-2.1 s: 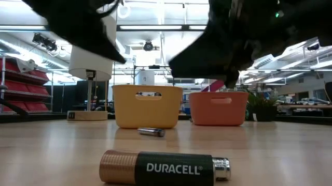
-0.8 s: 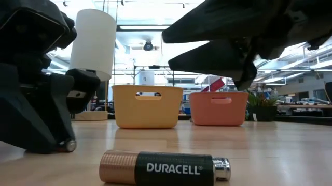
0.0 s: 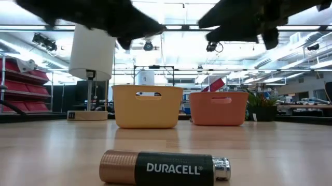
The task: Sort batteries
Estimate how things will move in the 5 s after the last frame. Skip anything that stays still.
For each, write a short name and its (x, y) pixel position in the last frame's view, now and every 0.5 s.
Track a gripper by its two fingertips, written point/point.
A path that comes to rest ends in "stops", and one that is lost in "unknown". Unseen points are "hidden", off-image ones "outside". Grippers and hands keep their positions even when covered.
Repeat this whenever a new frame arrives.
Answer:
large Duracell battery: (157, 168) (157, 168) (157, 168) (157, 168) (157, 168) (157, 168) (156, 169) (148, 174) (154, 168) stops
small silver battery: (158, 29) (193, 59) (207, 68) hidden hidden hidden hidden hidden hidden hidden hidden
small silver battery: (193, 167) (193, 167) (193, 167) (193, 167) (193, 167) (193, 167) (190, 164) (178, 150) hidden (266, 141) (314, 144)
robot's left gripper: (162, 32)/(162, 30) (192, 60)/(193, 59) (208, 71)/(210, 68) (184, 54)/(185, 48) (164, 46)/(164, 40) (130, 39)/(121, 19) (99, 58)/(69, 29) (75, 120)/(9, 102) (109, 134)/(46, 128) (128, 149)/(80, 152) (152, 162)/(118, 175)
robot's right gripper: (198, 28)/(206, 38) (238, 68)/(246, 70) (257, 78)/(264, 77) (252, 81)/(256, 79) (231, 51)/(225, 59) (252, 51)/(222, 71) (248, 178)/(215, 161) (212, 182)/(211, 180) (206, 155)/(206, 155) (246, 27)/(245, 28) (277, 84)/(275, 84)

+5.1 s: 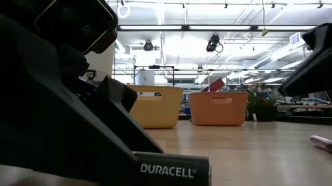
large Duracell battery: (153, 170) (174, 154) (198, 43) hidden hidden hidden hidden hidden hidden hidden hidden
small silver battery: (324, 144) hidden hidden hidden hidden hidden hidden (312, 138) (287, 135) (274, 134) (269, 134)
robot's left gripper: (152, 163)/(124, 174) (160, 150)/(155, 152) (191, 44)/(193, 40) (147, 58)/(149, 58) (139, 76)/(141, 76) (141, 67)/(144, 66) (144, 58)/(146, 55) (140, 49)/(142, 45) (139, 50)/(141, 46) (138, 52)/(140, 48) (136, 61)/(138, 57)
robot's right gripper: (285, 92)/(283, 92) outside outside outside outside outside outside outside/(328, 123) (321, 140)/(282, 127) (276, 139)/(265, 136) (269, 147)/(267, 147)

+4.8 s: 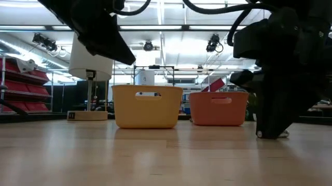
small silver battery: (273, 134) (264, 134) (247, 113) (230, 91) (213, 70) hidden hidden hidden hidden hidden hidden
robot's left gripper: (132, 62)/(134, 60) (135, 56)/(138, 51) (131, 52)/(132, 46) (131, 52)/(133, 47) (137, 77)/(139, 75) (134, 80)/(137, 80) (144, 89)/(147, 89) (145, 96)/(147, 95) (157, 75)/(158, 71) (154, 70)/(156, 68) (148, 57)/(150, 53)
robot's right gripper: (277, 149)/(271, 148) (260, 145)/(258, 144) (243, 133)/(242, 133) (226, 99)/(225, 99) (209, 69)/(210, 69) (202, 84)/(206, 82) (206, 89)/(207, 88) (208, 89)/(208, 89) (203, 82)/(203, 81) (203, 87)/(204, 85) (214, 103)/(214, 101)

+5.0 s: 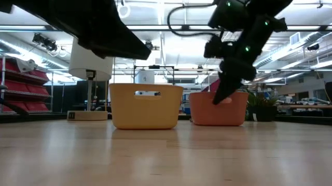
yellow plastic basket: (146, 106) (146, 106) (144, 106) (135, 106) stops
red plastic basket: (218, 108) (225, 108) (223, 105) (207, 98) (209, 107) stops
robot's left gripper: (148, 57)/(150, 53) (127, 21)/(129, 14) (113, 10)/(115, 3) (98, 4)/outside outside outside (134, 42)/(135, 41) (135, 60)/(136, 61) (143, 77)/(144, 77) (140, 79)/(141, 79) (139, 75)/(141, 75)
robot's right gripper: (214, 103)/(214, 101) (221, 109)/(221, 109) (229, 104)/(229, 104) (207, 88)/(207, 89) (191, 69)/(190, 70) (190, 75)/(191, 75) (189, 96)/(193, 98) (181, 105)/(185, 106) (189, 115)/(194, 116) (188, 115)/(193, 116) (188, 121)/(192, 122)

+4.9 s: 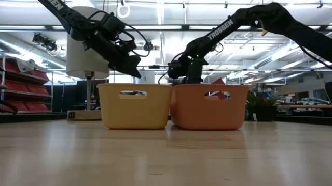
red plastic basket: (209, 107) (209, 107) (209, 107) (209, 107) (209, 107) (209, 107) (209, 107) (209, 107) (209, 107) (212, 106) (215, 106)
robot's left gripper: (139, 76)/(141, 77) (136, 76)/(138, 76) (137, 74)/(138, 75) (138, 79)/(140, 79) (145, 74)/(146, 74) (160, 53)/(162, 53) (159, 67)/(160, 66) (140, 74)/(140, 74) (105, 90)/(105, 90) (102, 114)/(102, 114) (111, 114)/(111, 114)
robot's right gripper: (185, 117)/(190, 118) (188, 120)/(193, 121) (209, 122)/(209, 121) (210, 113)/(211, 113) (209, 91)/(209, 91) (205, 75)/(205, 75) (195, 83)/(195, 83) (210, 75)/(211, 75) (242, 101)/(241, 103) (243, 92)/(240, 96) (232, 92)/(231, 94)

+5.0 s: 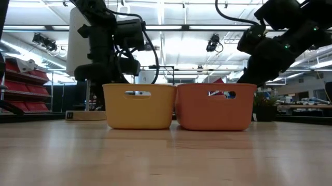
red plastic basket: (215, 106) (215, 106) (212, 107) (208, 107) stops
robot's left gripper: (111, 114)/(111, 114) (108, 115)/(108, 115) (108, 115)/(108, 115) (106, 113)/(106, 113) (113, 77)/(113, 77) (120, 25)/(120, 25) (110, 36)/(110, 36) (103, 51)/(103, 51) (98, 57)/(98, 57) (96, 48)/(96, 48) (94, 49)/(94, 49)
robot's right gripper: (232, 92)/(231, 94) (233, 75)/(230, 79) (256, 97)/(252, 99) (252, 90)/(248, 93) (264, 14)/(259, 19) (254, 7)/(254, 7) (265, 18)/(265, 18) (260, 27)/(260, 27) (261, 33)/(261, 33) (261, 44)/(261, 44) (263, 43)/(263, 43)

